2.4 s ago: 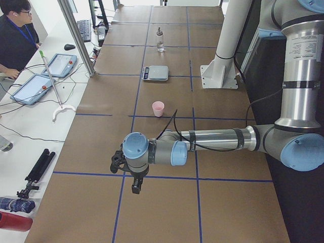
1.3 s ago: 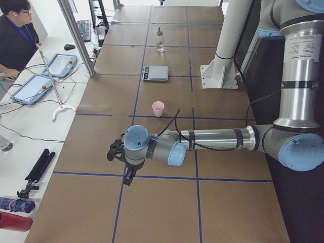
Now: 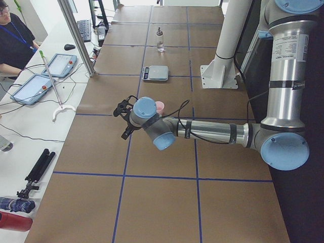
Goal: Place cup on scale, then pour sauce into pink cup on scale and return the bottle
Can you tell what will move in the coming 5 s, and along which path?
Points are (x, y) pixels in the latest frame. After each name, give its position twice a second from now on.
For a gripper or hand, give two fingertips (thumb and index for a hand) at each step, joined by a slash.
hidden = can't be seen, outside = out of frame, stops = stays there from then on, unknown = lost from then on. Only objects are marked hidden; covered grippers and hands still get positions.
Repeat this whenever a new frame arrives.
pink cup: (158, 109) (158, 109) (158, 109) (158, 109) (158, 109) (158, 109) (159, 102) (159, 94) (158, 82) (157, 72) (157, 67)
human hand on the left: (22, 71)/(21, 75) (22, 70)/(21, 74) (22, 69)/(20, 73) (18, 68)/(17, 72) (13, 68)/(12, 72) (25, 58)/(22, 62) outside outside outside outside outside
human hand on the right: (36, 49)/(39, 49) (33, 50)/(37, 51) (30, 52)/(34, 53) outside outside outside outside outside outside outside outside
robot's left gripper: (126, 135)/(136, 122) (141, 122)/(146, 111) (151, 114)/(153, 107) (152, 112)/(154, 106) (156, 112)/(157, 107) (158, 113)/(159, 109) (159, 111)/(159, 111) (160, 102)/(160, 102) (157, 83)/(157, 82) (154, 72)/(154, 72) (154, 67)/(154, 66)

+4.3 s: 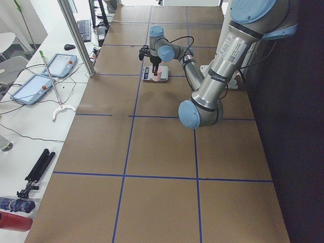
pink cup: (156, 74) (157, 69) (157, 65) (157, 65) (158, 65) (157, 66) (155, 67) stops
robot's left gripper: (156, 76)/(156, 76) (153, 68)/(153, 68) (157, 67)/(157, 67) (158, 68)/(158, 67) (158, 67)/(158, 67) (155, 68)/(155, 67) (154, 68)/(154, 68) (154, 70)/(154, 68) (150, 72)/(152, 65) (133, 83)/(140, 75) (105, 113)/(119, 106)
robot's right gripper: (159, 5)/(157, 1) (159, 5)/(157, 1) (159, 5)/(157, 1) (159, 5)/(157, 1) (159, 5)/(156, 1) (159, 5)/(156, 1) (159, 5)/(156, 1) (159, 5)/(156, 1) (158, 5)/(156, 1) (157, 6)/(152, 2) (159, 13)/(153, 11)

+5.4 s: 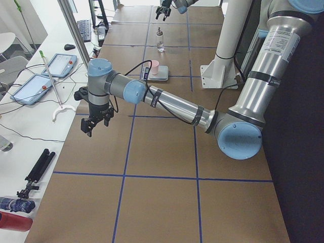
robot's right gripper: (163, 22)/(157, 20) (167, 32)/(161, 29) (169, 38)/(162, 34) (167, 40)/(162, 35) (167, 42)/(161, 37) (166, 44)/(160, 40) (165, 44)/(159, 40) (162, 45)/(157, 40) (161, 45)/(156, 40) stops

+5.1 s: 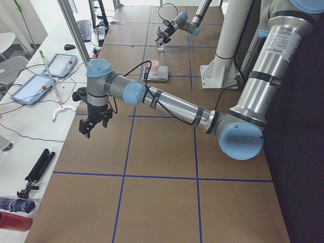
clear glass sauce bottle: (160, 40) (159, 39) (157, 38) (154, 42) (153, 43) (153, 45) (153, 45) (154, 45) (155, 45) (155, 46) (154, 48)
robot's left gripper: (88, 137)/(104, 128) (90, 139)/(105, 129) (93, 144)/(108, 133) (97, 147)/(112, 136) (100, 149)/(114, 137) (101, 149)/(115, 137) (102, 150)/(116, 138) (102, 151)/(116, 139) stops
robot's right gripper: (159, 46)/(155, 42) (160, 43)/(155, 40) (159, 44)/(153, 42) (157, 48)/(150, 45) (155, 51)/(148, 48) (156, 52)/(148, 49) (156, 50)/(148, 48) (157, 48)/(150, 46) stops

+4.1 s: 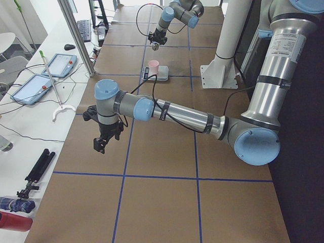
robot's right gripper: (158, 47)/(151, 44) (159, 47)/(151, 45) (157, 49)/(150, 47) (157, 48)/(150, 46) (157, 46)/(149, 43) (157, 43)/(149, 41) stops

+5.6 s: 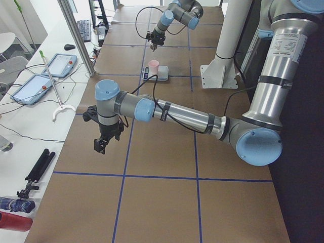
clear glass sauce bottle: (154, 44) (153, 42) (152, 39) (154, 35) (156, 34) (158, 33) (160, 33) (160, 34) (160, 35) (161, 37) (162, 39)
robot's right gripper: (156, 44)/(149, 42) (155, 47)/(148, 45) (155, 45)/(147, 43) (157, 41)/(149, 40) (159, 39)/(152, 38) (161, 39)/(154, 39) (163, 38)/(156, 38) (163, 39)/(156, 39) (163, 39)/(156, 39) (163, 42)/(157, 41) (165, 44)/(158, 44)

